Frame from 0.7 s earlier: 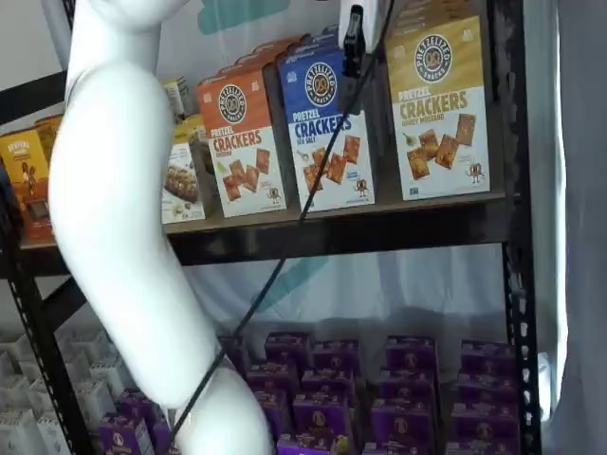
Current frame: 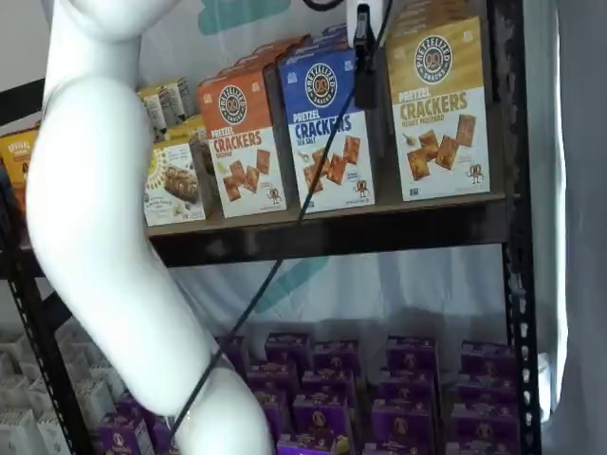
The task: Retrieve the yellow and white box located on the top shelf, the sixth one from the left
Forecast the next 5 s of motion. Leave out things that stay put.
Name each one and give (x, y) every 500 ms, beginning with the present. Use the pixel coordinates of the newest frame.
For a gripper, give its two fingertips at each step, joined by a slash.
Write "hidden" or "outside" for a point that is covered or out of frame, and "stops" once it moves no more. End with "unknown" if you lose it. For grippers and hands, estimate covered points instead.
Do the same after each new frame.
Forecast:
black two-finger gripper: (365, 106)/(369, 104) (374, 85)/(376, 84) (382, 65)/(384, 63) (392, 59)/(393, 55) (399, 60)/(401, 56) (406, 65)/(407, 60) (411, 70)/(413, 64) (415, 72)/(417, 66) (417, 70)/(418, 66) (419, 68)/(420, 65) (419, 64)/(420, 63)

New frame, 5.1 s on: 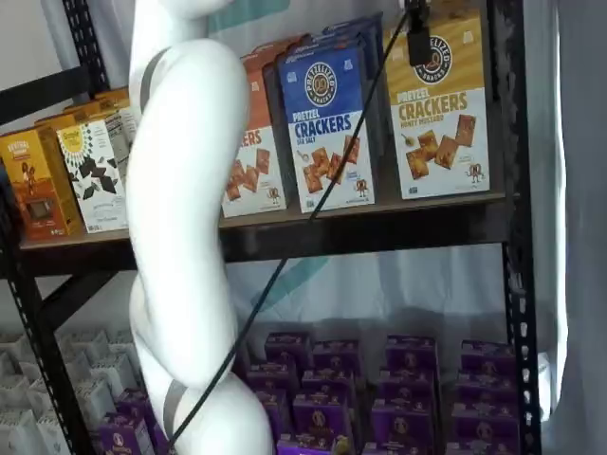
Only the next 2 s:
yellow and white cracker box: (438, 109) (432, 108) (425, 111) (405, 127) (377, 150)
black two-finger gripper: (419, 64)/(420, 63) (414, 60)/(415, 60) (406, 60)/(408, 60) (385, 75)/(389, 73) (357, 96)/(361, 94)

